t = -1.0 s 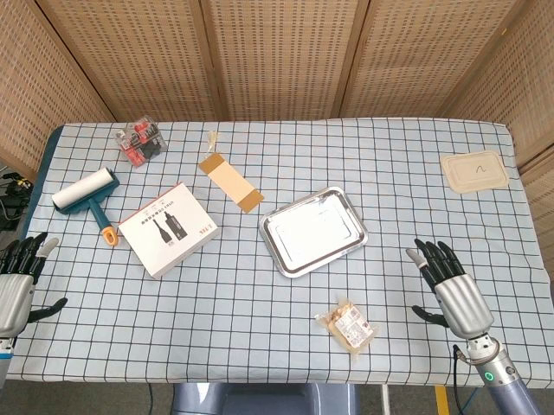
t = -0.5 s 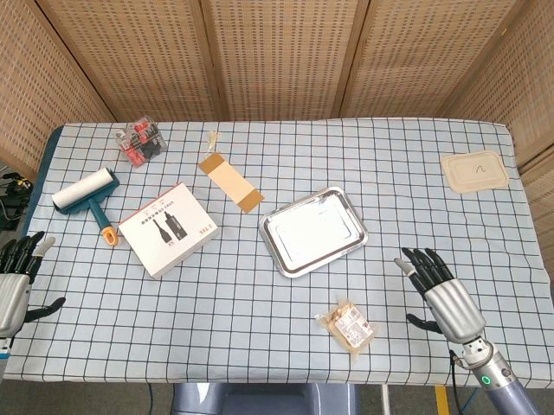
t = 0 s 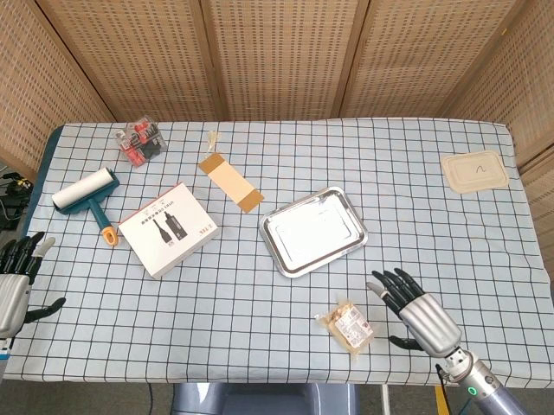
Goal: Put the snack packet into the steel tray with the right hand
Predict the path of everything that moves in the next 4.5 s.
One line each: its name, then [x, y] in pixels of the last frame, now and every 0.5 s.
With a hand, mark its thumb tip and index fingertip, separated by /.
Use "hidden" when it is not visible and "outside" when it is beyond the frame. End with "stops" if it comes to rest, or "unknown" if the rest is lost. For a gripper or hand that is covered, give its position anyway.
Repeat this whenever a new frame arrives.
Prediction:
snack packet: [348, 328] [348, 328] [348, 328] [348, 330] [345, 329] [330, 278] [312, 238] [306, 224] [298, 233] [296, 236]
right robot hand: [390, 338]/[366, 284] [368, 354]/[336, 305] [358, 353]/[325, 304] [354, 354]/[330, 316] [351, 351]/[327, 315] [336, 302]/[316, 261] [315, 260]/[298, 219] [309, 244]/[293, 204] [311, 238]/[292, 191] [345, 246]/[329, 194]

